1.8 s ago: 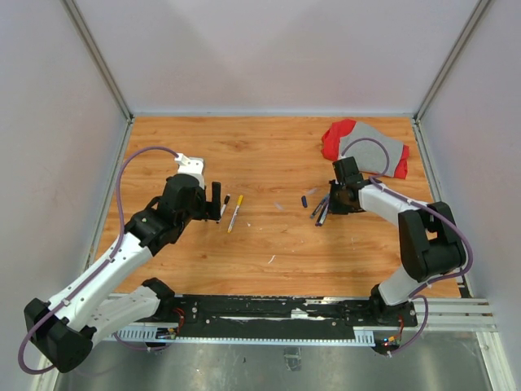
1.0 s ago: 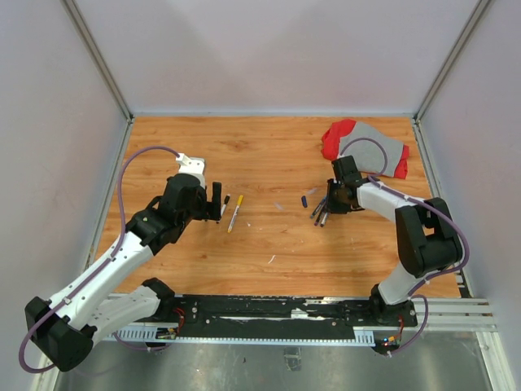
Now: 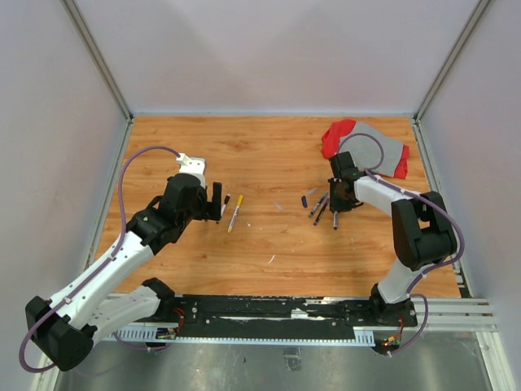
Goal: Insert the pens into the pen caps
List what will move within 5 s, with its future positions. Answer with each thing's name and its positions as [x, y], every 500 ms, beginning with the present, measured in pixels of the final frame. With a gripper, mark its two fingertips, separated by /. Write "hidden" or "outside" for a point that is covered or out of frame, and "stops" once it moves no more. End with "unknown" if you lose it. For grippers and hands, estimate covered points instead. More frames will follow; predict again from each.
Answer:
white marker pen: [335, 210] [334, 209] [332, 208] [307, 216] [298, 216] [294, 215] [290, 218] [286, 220] [271, 216] [245, 201] [231, 201]
robot's left gripper: [191, 199]/[220, 203] [194, 198]/[223, 201] [224, 207]/[249, 212] [263, 222]/[284, 232] [277, 223]/[292, 233] [285, 228]/[294, 234] [287, 229]/[293, 234] [289, 229]/[291, 231] [274, 227]/[277, 229] [246, 210]/[249, 211] [230, 209]/[233, 211]
robot's right gripper: [334, 210]/[339, 210] [344, 214]/[347, 215] [335, 206]/[337, 206] [307, 214]/[308, 214] [297, 214]/[298, 214] [293, 212]/[294, 212] [288, 216]/[288, 216] [285, 219]/[286, 219] [299, 212]/[308, 209] [307, 206]/[322, 203] [302, 200]/[315, 197]

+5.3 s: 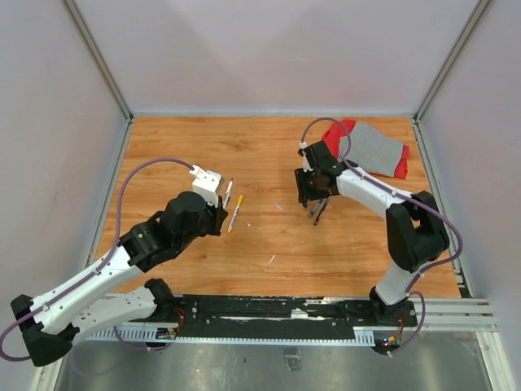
white marker pen: [225, 203] [225, 204] [225, 204] [225, 205] [225, 205] [225, 205] [225, 205] [225, 205] [226, 205] [232, 207] [237, 208]
dark blue pen cap: [304, 201] [304, 201] [304, 201] [305, 201] [303, 206] [304, 233] [308, 251] [309, 253] [309, 253] hidden hidden
robot's left gripper: [224, 211]/[227, 212] [224, 211]/[227, 212] [225, 213]/[227, 214] [225, 213]/[228, 214] [225, 213]/[228, 214] [225, 213]/[228, 214] [225, 213]/[228, 214] [225, 213]/[228, 214] [226, 213]/[228, 214] [225, 211]/[227, 212] [238, 215]/[241, 216]
robot's right gripper: [300, 200]/[311, 198] [300, 200]/[309, 198] [302, 201]/[309, 199] [303, 201]/[308, 199] [300, 202]/[303, 201] [302, 231]/[304, 229] [306, 249]/[309, 248] [306, 250]/[310, 249] [306, 252]/[309, 250] [310, 248]/[313, 246] [311, 233]/[313, 232]

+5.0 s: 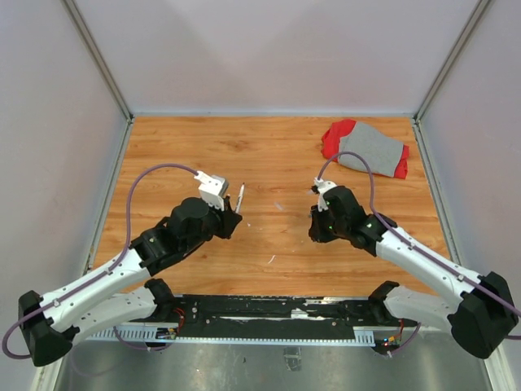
white marker pen: [238, 208] [260, 225] [271, 229] [277, 234] [282, 240] [287, 244] stops
dark blue pen cap: hidden [306, 230] [309, 224] [304, 219] [301, 213] [302, 207] [304, 209] [303, 212] [301, 214] [299, 218] [297, 220]
robot's left gripper: [239, 215]/[242, 216] [263, 233]/[265, 234] [274, 236]/[276, 237] [276, 241]/[278, 243] [283, 247]/[285, 249] [289, 252]/[291, 254] stops
robot's right gripper: [310, 233]/[313, 232] [305, 227]/[307, 226] [310, 220]/[312, 219] [302, 216]/[304, 215] [300, 209]/[302, 209] [301, 204]/[302, 204] [305, 206]/[305, 206] [303, 209]/[304, 208] [301, 211]/[302, 211] [299, 214]/[300, 214] [297, 220]/[297, 219]

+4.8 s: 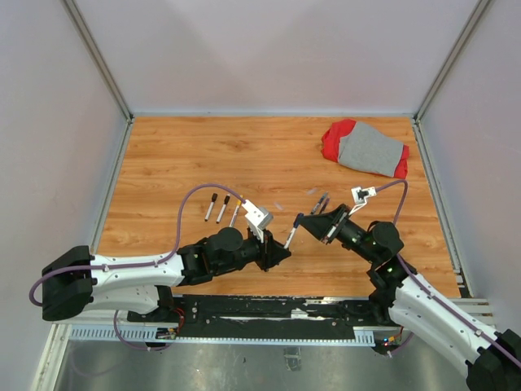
dark blue pen cap: [298, 220] [295, 219] [293, 218] [289, 213] [287, 213] [287, 214] [287, 214] [287, 215] hidden hidden hidden
robot's right gripper: [298, 217]/[299, 217] [294, 221]/[295, 220] [294, 226]/[297, 224] [304, 225]/[314, 220] [312, 211]/[324, 208] [305, 198]/[317, 194] [288, 203]/[300, 198] [282, 205]/[291, 201] [279, 211]/[284, 209] [279, 215]/[281, 214] [276, 220]/[278, 219]

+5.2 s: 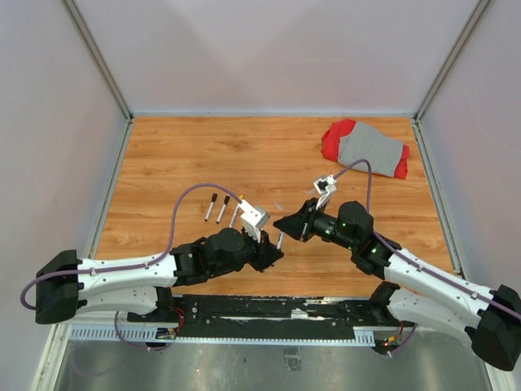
white marker pen: [278, 245] [278, 248] [278, 249] [282, 246] [281, 241] [268, 230] [255, 224] [247, 221] stops
dark blue pen cap: hidden hidden hidden hidden [282, 221] [272, 213] hidden hidden hidden hidden hidden
robot's left gripper: [281, 250]/[283, 251] [280, 254]/[282, 255] [280, 255]/[282, 256] [283, 254]/[285, 255] [285, 247]/[287, 248] [268, 240]/[270, 241] [254, 234]/[257, 235] [243, 229]/[245, 230] [242, 227]/[245, 228] [243, 226]/[248, 227] [245, 226]/[249, 228]
robot's right gripper: [274, 224]/[276, 223] [273, 228]/[275, 227] [273, 230]/[275, 229] [276, 227]/[278, 226] [288, 222]/[298, 215] [300, 233]/[318, 224] [311, 233]/[337, 227] [313, 239]/[339, 233] [312, 243]/[338, 236] stops

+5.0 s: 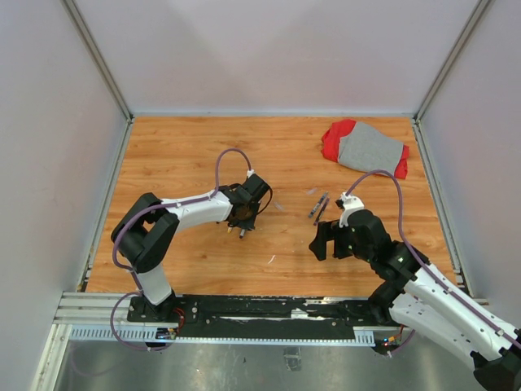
dark purple pen: [322, 211] [322, 211] [322, 211] [322, 211] [322, 211] [322, 211] [322, 211] [322, 211] [325, 212] [329, 219] [319, 223]
robot's left gripper: [245, 226]/[249, 228] [246, 227]/[249, 227] [245, 223]/[252, 225] [241, 198]/[247, 200] [227, 205]/[233, 208] [224, 210]/[231, 213] [222, 209]/[230, 212] [222, 209]/[230, 212] [222, 210]/[230, 213] [222, 210]/[233, 214] [242, 220]/[258, 226]
robot's right gripper: [311, 244]/[336, 238] [311, 245]/[337, 239] [311, 245]/[337, 239] [314, 235]/[336, 231] [325, 216]/[340, 218] [325, 200]/[339, 204] [325, 202]/[336, 206] [324, 208]/[333, 211] [325, 209]/[330, 212] [330, 216]/[333, 216] [320, 219]/[322, 219]

